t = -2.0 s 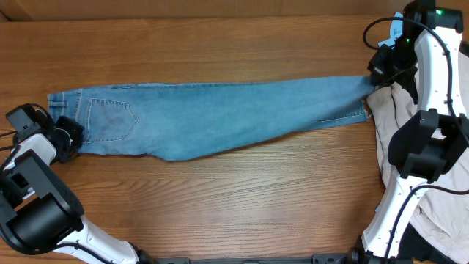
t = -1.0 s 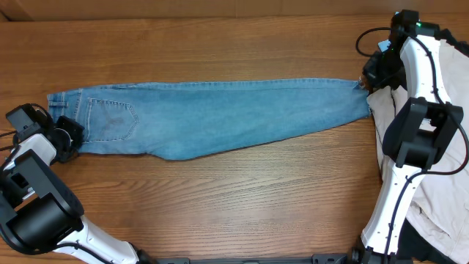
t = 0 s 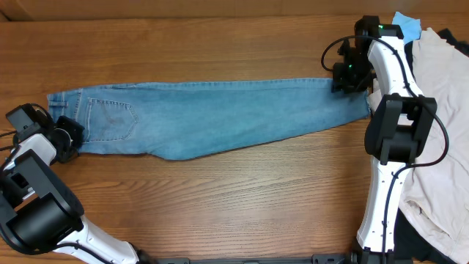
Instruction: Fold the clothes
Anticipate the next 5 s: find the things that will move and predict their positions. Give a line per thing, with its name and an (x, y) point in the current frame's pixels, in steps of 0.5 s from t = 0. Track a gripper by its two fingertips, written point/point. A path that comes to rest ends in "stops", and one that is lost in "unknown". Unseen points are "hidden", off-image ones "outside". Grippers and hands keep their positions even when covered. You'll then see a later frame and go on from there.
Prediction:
blue denim jeans: (202, 115) (202, 115) (202, 115) (202, 115) (202, 112) (201, 108) (185, 114) (176, 118) (207, 121) (213, 125) (194, 129)
robot's left gripper: (80, 134)/(80, 134) (80, 134)/(80, 134) (80, 134)/(80, 134) (80, 134)/(80, 134) (80, 134)/(80, 134) (80, 134)/(80, 134) (65, 144)/(65, 144) (57, 147)/(65, 131) (87, 143)/(92, 135) (109, 138)/(116, 130) (110, 140)/(117, 131)
robot's right gripper: (334, 92)/(345, 92) (339, 94)/(345, 94) (316, 93)/(323, 89) (319, 94)/(321, 92) (323, 78)/(323, 78) (328, 67)/(335, 65) (360, 80)/(373, 82) (325, 94)/(337, 97) (373, 92)/(373, 92) (303, 83)/(303, 83) (202, 124)/(203, 123)

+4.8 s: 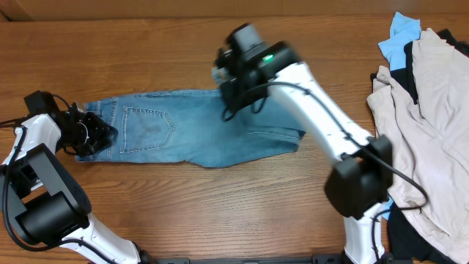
blue denim jeans: (195, 129) (192, 128) (191, 128) (191, 128) (191, 128) (156, 118) (139, 106) (188, 93) (203, 94) (205, 96) (203, 100)
robot's left gripper: (110, 139)/(117, 131) (110, 141)/(118, 130) (96, 137)/(117, 115) (74, 133)/(100, 114) (85, 135)/(100, 125) (71, 135)/(72, 134) (67, 62)/(68, 61) (162, 51)/(163, 50) (188, 52)/(189, 52) (207, 57)/(208, 57) (216, 71)/(218, 70)
robot's right gripper: (229, 103)/(229, 102) (194, 136)/(199, 132) (238, 107)/(250, 102) (244, 106)/(258, 103) (245, 108)/(259, 104) (263, 101)/(277, 99) (285, 91)/(299, 90) (259, 115)/(270, 114) (255, 122)/(264, 120) (246, 127)/(255, 124) (245, 127)/(254, 125)

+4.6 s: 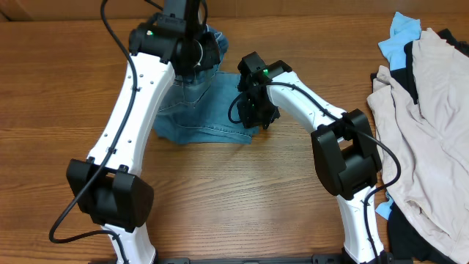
blue denim jeans: (205, 97) (203, 100) (200, 103) (198, 103) (197, 103) (197, 103) (197, 103) (197, 103) (196, 103) (197, 102) (201, 98)
robot's left gripper: (210, 58)/(211, 58) (216, 71)/(218, 70) (207, 75)/(227, 70) (200, 110)/(225, 109) (207, 104)/(234, 109) (204, 117)/(230, 128) (203, 119)/(233, 131) (217, 103)/(248, 115) (218, 110)/(228, 114) (217, 106)/(218, 106) (189, 71)/(190, 72)
robot's right gripper: (245, 127)/(254, 125) (245, 127)/(254, 125) (244, 128)/(253, 126) (245, 127)/(255, 126) (259, 119)/(269, 120) (257, 119)/(267, 121) (257, 119)/(267, 121) (257, 119)/(267, 121) (257, 119)/(267, 121) (258, 117)/(263, 118) (243, 114)/(245, 114)

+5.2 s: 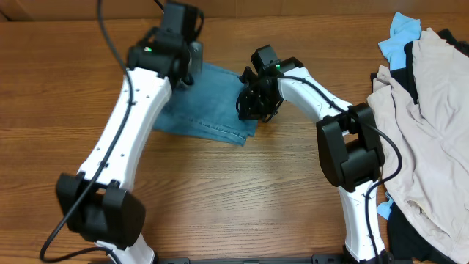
blue denim jeans: (203, 97) (210, 89) (212, 95) (212, 95) (213, 95) (216, 98) stops
robot's left gripper: (181, 53)/(182, 53) (204, 52)/(205, 52) (240, 82)/(241, 82) (240, 82)/(240, 82) (240, 83)/(241, 83) (255, 99)/(255, 99) (255, 104)/(261, 105) (241, 88)/(253, 91) (189, 76)/(191, 76) (180, 104)/(180, 104) (180, 109)/(180, 109)
robot's right gripper: (241, 119)/(243, 119) (242, 120)/(244, 120) (245, 122)/(247, 122) (251, 113)/(253, 113) (270, 108)/(273, 108) (267, 109)/(269, 109) (272, 106)/(276, 106) (280, 85)/(284, 85) (252, 103)/(256, 103) (250, 109)/(254, 109) (250, 109)/(253, 109)

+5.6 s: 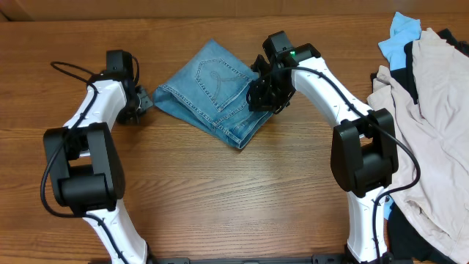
blue denim jeans: (216, 95) (216, 95) (210, 98) (196, 104) (182, 111) (173, 124) (170, 149) (169, 154) (169, 154) (170, 155) (155, 151)
robot's left gripper: (139, 110)/(139, 110) (176, 58)/(177, 58) (160, 102)/(160, 102) (141, 136)/(141, 136) (106, 69)/(120, 62) (133, 86)/(147, 83) (122, 152)/(128, 151) (111, 162)/(129, 158) (125, 105)/(155, 97) (157, 120)/(169, 118) (130, 131)/(131, 130)
robot's right gripper: (251, 110)/(254, 110) (252, 111)/(255, 111) (252, 111)/(255, 111) (259, 114)/(265, 114) (267, 119)/(274, 119) (221, 152)/(228, 151) (217, 140)/(224, 138) (224, 138)/(230, 136) (230, 136)/(237, 135) (232, 135)/(239, 133) (264, 127)/(269, 127)

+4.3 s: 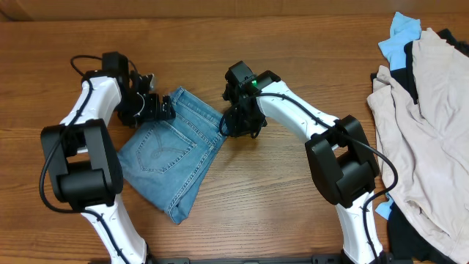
blue denim jeans: (169, 154) (171, 157) (131, 143) (91, 129) (76, 124) (60, 122) (45, 120) (40, 120) stops
robot's left gripper: (147, 120)/(175, 116) (159, 127)/(160, 126) (61, 135)/(62, 135) (2, 106)/(31, 81) (95, 111)/(122, 92) (99, 134)/(128, 117) (71, 140)/(97, 120) (125, 115)/(154, 105) (147, 99)/(176, 95) (136, 95)/(171, 98) (111, 133)/(157, 139)
robot's right gripper: (232, 135)/(239, 133) (241, 135)/(246, 134) (280, 123)/(285, 123) (280, 126)/(285, 126) (280, 126)/(285, 126) (281, 128)/(286, 128) (281, 129)/(286, 129) (264, 121)/(294, 121) (281, 93)/(311, 97) (297, 81)/(333, 86) (305, 106)/(344, 106)

